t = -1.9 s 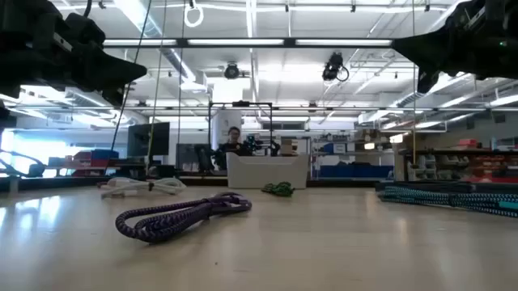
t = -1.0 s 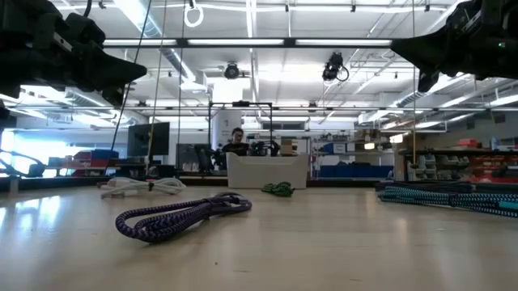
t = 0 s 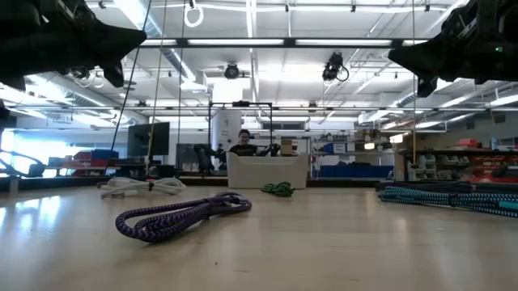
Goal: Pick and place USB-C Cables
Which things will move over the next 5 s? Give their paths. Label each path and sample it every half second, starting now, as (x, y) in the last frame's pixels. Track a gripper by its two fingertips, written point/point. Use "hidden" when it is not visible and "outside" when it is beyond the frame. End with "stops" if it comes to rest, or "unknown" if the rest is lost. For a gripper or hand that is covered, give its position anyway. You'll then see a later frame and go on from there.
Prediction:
red coiled cable: (128, 186) (128, 186) (128, 186) (128, 186) (128, 186) (128, 186) (142, 178) (184, 125) (225, 73) (248, 65) (255, 110)
robot's left gripper: (147, 37)/(147, 37) (161, 67)/(161, 67) (143, 138)/(150, 140) (134, 167)/(142, 170) (135, 176)/(143, 178) (121, 185)/(127, 188) (131, 178)/(132, 178) (214, 84)/(214, 83) (243, 51)/(243, 50) (240, 75)/(241, 74) (261, 113)/(261, 113)
robot's right gripper: (387, 57)/(387, 58) (381, 55)/(380, 56) (382, 59)/(379, 62) (390, 49)/(384, 55) (394, 47)/(386, 54) (395, 45)/(388, 52) (395, 41)/(388, 48) (359, 31)/(355, 38) (289, 27)/(289, 35) (260, 34)/(262, 41) (272, 12)/(272, 20)

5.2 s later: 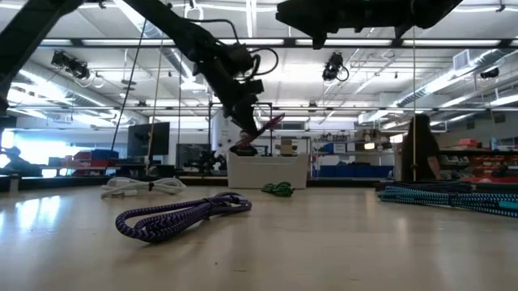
white coiled cable: (143, 187) (143, 187) (143, 187) (143, 187) (143, 187) (143, 187) (143, 187) (167, 170) (230, 112) (253, 87) (256, 109)
robot's left gripper: (257, 134)/(258, 134) (254, 142)/(255, 142) (235, 131)/(237, 130) (197, 113)/(197, 108) (137, 132)/(136, 127) (140, 161)/(144, 157) (140, 187)/(143, 187) (150, 188)/(150, 188) (239, 108)/(239, 108) (250, 87)/(251, 86) (257, 110)/(258, 110)
robot's right gripper: (277, 8)/(276, 15) (282, 3)/(280, 11) (285, 22)/(283, 28) (298, 43)/(296, 49) (301, 25)/(298, 32) (300, 14)/(297, 21) (301, 13)/(297, 21) (301, 13)/(297, 21) (300, 17)/(296, 25) (292, 22)/(289, 29) (291, 22)/(288, 29)

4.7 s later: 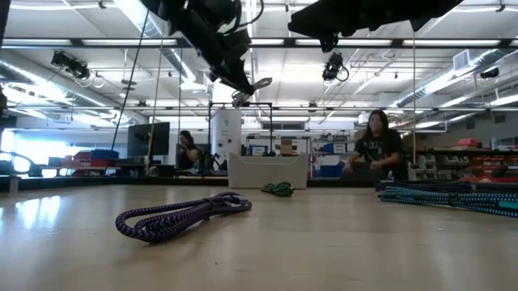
white coiled cable: (251, 91) (259, 121) (253, 135) (246, 149) hidden hidden hidden hidden hidden hidden hidden
robot's left gripper: (252, 93)/(252, 92) (258, 123)/(259, 123) (253, 136)/(254, 136) (253, 136)/(255, 135) (251, 126)/(254, 124) (227, 114)/(227, 110) (212, 79)/(211, 70) (199, 84)/(195, 74) (183, 90)/(175, 80) (176, 85)/(168, 74) (173, 83)/(164, 71)
robot's right gripper: (291, 19)/(288, 27) (291, 23)/(288, 29) (290, 26)/(288, 32) (290, 27)/(288, 33) (290, 28)/(288, 34) (302, 81)/(304, 85) (335, 122)/(339, 123) (346, 138)/(350, 137) (391, 167)/(393, 162) (413, 181)/(414, 175) (416, 194)/(417, 188)

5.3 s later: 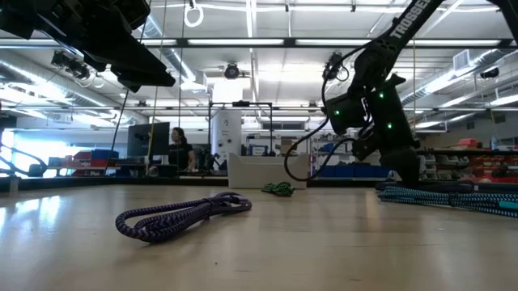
black coiled cable: (424, 188) (397, 163) (329, 128) (273, 120) (264, 138) (261, 137) (262, 146) (265, 162) hidden hidden hidden
robot's left gripper: (173, 83)/(165, 71) (165, 87)/(156, 75) (169, 86)/(163, 77) (169, 87)/(163, 77) (167, 87)/(161, 76) (166, 85)/(159, 74) (166, 85)/(159, 74) (166, 85)/(159, 74) (164, 86)/(158, 74) (159, 79)/(150, 65) (159, 80)/(150, 66)
robot's right gripper: (416, 193)/(417, 189) (415, 177)/(414, 177) (310, 108)/(310, 107) (264, 122)/(264, 122) (258, 136)/(258, 136) (256, 136)/(256, 136) (260, 138)/(260, 137) (267, 140)/(268, 135) (258, 121)/(265, 124) (269, 156)/(278, 158) (270, 179)/(280, 180)

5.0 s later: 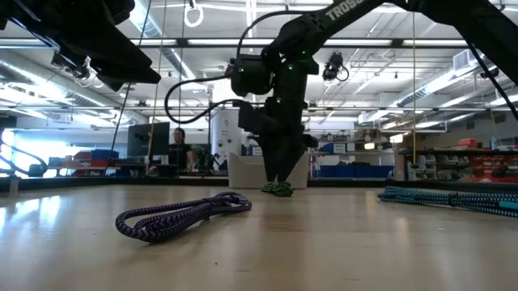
green coiled cable: (278, 189) (283, 188) (279, 159) (274, 130) (265, 137) (269, 146) hidden hidden hidden hidden hidden
robot's left gripper: (159, 80)/(150, 66) (157, 79)/(149, 65) (157, 79)/(148, 65) (157, 80)/(148, 66) (157, 80)/(148, 66) (156, 79)/(146, 65) (155, 80)/(146, 66) (154, 81)/(145, 68) (154, 83)/(144, 69) (151, 88)/(141, 77) (121, 104)/(103, 94)
robot's right gripper: (270, 181)/(280, 182) (279, 190)/(283, 189) (266, 135)/(267, 135) (274, 130)/(274, 129) (266, 134)/(266, 134) (270, 145)/(270, 145) (269, 146)/(268, 144) (274, 133)/(272, 133) (328, 110)/(328, 114) (350, 114)/(351, 114) (389, 113)/(394, 111)

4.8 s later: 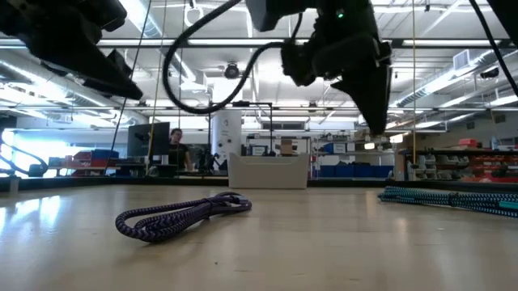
teal braided cable: (453, 200) (453, 200) (453, 200) (453, 200) (454, 200) (454, 200) (453, 200) (426, 179) (344, 138) (294, 128) (285, 131)
robot's left gripper: (140, 95)/(126, 83) (104, 103)/(79, 92) (115, 103)/(91, 96) (97, 100)/(65, 92) (93, 108)/(63, 100) (97, 98)/(69, 85) (112, 85)/(86, 71) (126, 82)/(104, 71) (130, 84)/(110, 72) (142, 84)/(128, 72) (160, 89)/(153, 81)
robot's right gripper: (380, 132)/(383, 129) (380, 93)/(391, 97) (398, 134)/(412, 137) (421, 173)/(442, 171) (432, 182)/(450, 179) (443, 199)/(458, 194) (443, 197)/(444, 196) (415, 170)/(415, 170) (335, 133)/(335, 133) (284, 121)/(284, 121) (269, 116)/(269, 116)

